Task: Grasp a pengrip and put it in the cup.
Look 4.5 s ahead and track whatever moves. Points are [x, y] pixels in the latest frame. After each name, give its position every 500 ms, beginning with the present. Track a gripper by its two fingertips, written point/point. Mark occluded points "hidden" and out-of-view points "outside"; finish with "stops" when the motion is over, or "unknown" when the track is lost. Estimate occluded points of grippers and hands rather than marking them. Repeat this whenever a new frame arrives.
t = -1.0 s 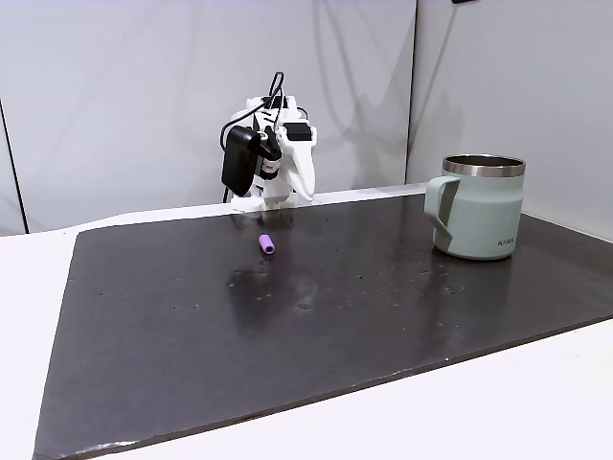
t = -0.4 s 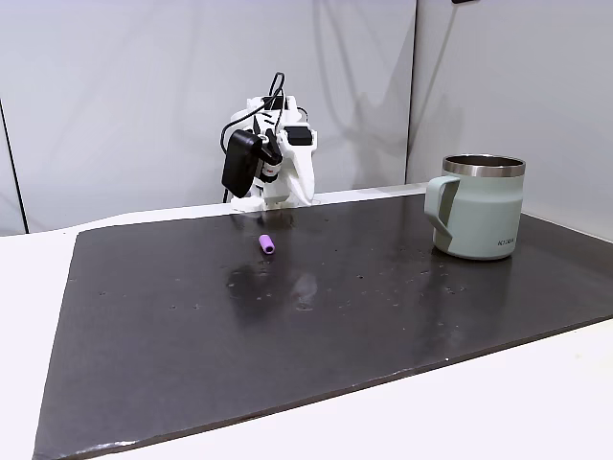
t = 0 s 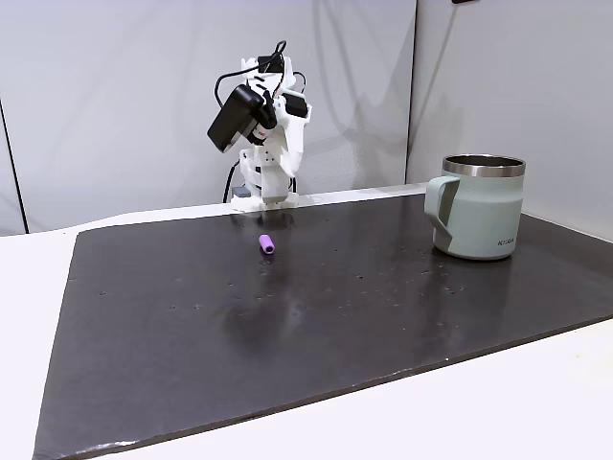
purple pen grip: [266, 244] [266, 244] [266, 244] [266, 244] [265, 244] [260, 241] [317, 174] [385, 139] [431, 142] [477, 146]
white robot gripper: [289, 175]/[294, 175] [259, 172]/[279, 172] [246, 214]/[282, 214] [245, 247]/[280, 246] [248, 251]/[277, 251] [255, 248]/[264, 246] [313, 182]/[322, 179] [381, 145]/[391, 141] [427, 148]/[436, 144] [472, 151]/[482, 148]

